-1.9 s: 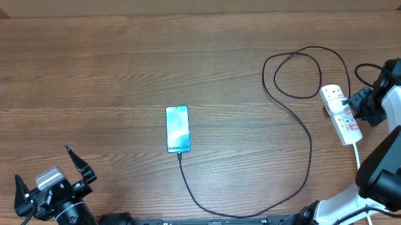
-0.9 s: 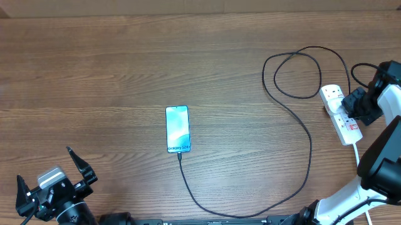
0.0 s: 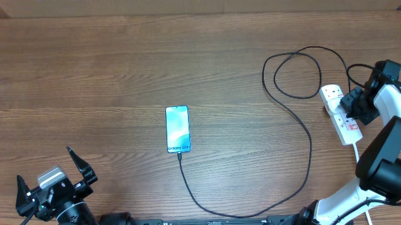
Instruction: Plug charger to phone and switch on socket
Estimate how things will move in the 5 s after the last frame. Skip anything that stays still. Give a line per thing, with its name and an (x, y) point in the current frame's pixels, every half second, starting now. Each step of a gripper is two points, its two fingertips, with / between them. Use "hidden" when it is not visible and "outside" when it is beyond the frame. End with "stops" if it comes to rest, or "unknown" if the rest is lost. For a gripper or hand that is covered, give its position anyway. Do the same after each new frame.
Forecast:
robot's left gripper: (21, 176)/(66, 151) (21, 176)/(66, 151) (21, 176)/(66, 151) (21, 176)/(66, 151) (22, 176)/(67, 152) (22, 176)/(67, 152) (22, 176)/(67, 152) (22, 176)/(67, 152) (27, 168)/(73, 147) (59, 146)/(107, 141) (58, 149)/(105, 143)
robot's right gripper: (349, 111)/(349, 111) (348, 112)/(348, 112) (361, 106)/(361, 106) (349, 115)/(349, 115) (349, 112)/(349, 112) (348, 113)/(348, 113) (346, 113)/(346, 113) (345, 118)/(345, 118) (363, 97)/(363, 97) (368, 85)/(368, 85) (367, 102)/(367, 102)

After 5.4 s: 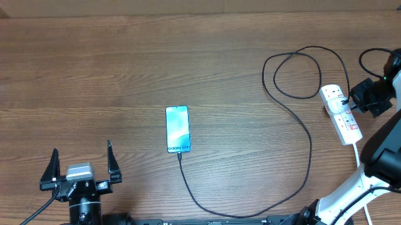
robot's left gripper: (59, 149)/(106, 143) (59, 150)/(106, 143) (59, 150)/(106, 144) (59, 150)/(106, 144) (59, 150)/(106, 144) (59, 150)/(106, 144) (59, 150)/(106, 144) (59, 150)/(106, 143) (63, 133)/(108, 127) (93, 125)/(131, 125) (104, 132)/(138, 132)
robot's right gripper: (354, 108)/(354, 108) (350, 111)/(350, 111) (349, 112)/(349, 112) (348, 113)/(348, 113) (348, 113)/(348, 113) (347, 113)/(347, 113) (346, 119)/(346, 119) (377, 98)/(377, 98) outside (394, 132)/(394, 132) (391, 150)/(391, 150)

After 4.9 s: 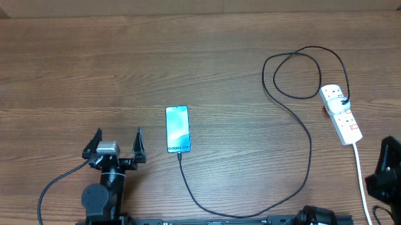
robot's right gripper: (387, 142)/(387, 142) (372, 157)/outside (366, 163)/outside (357, 155)/outside (305, 116)/(340, 118) (289, 119)/(319, 112) (296, 121)/(326, 121) (296, 123)/(324, 126) stops

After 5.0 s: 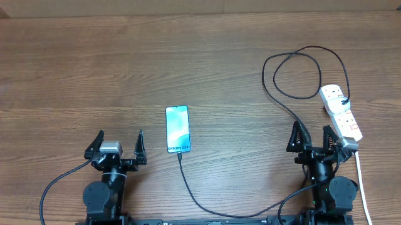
robot's right gripper: (296, 123)/(325, 126) (296, 123)/(325, 126) (294, 124)/(325, 126) (288, 127)/(323, 124) (291, 126)/(327, 124) stops

